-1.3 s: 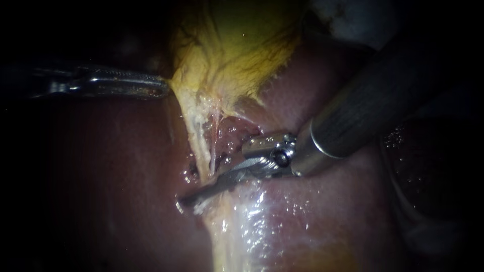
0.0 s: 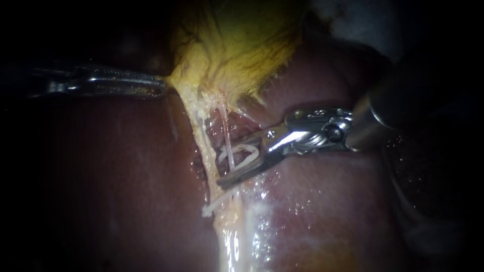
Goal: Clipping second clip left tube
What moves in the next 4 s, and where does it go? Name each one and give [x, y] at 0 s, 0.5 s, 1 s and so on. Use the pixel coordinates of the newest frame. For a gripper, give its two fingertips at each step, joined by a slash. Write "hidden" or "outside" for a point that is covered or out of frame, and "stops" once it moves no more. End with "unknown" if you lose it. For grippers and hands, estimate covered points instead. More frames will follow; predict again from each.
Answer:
white plastic surgical clip: [239, 159] [257, 162] [255, 166] [247, 168] [241, 168] [230, 178] [218, 190] [219, 199] [213, 200]
right gripper: [222, 150]/[219, 184] [236, 151]/[240, 191] [231, 157]/[240, 199] [224, 160]/[232, 199] [219, 160]/[227, 195] [207, 171]/[217, 205] [193, 185]/[206, 218] [193, 196]/[209, 229] [185, 202]/[189, 215]

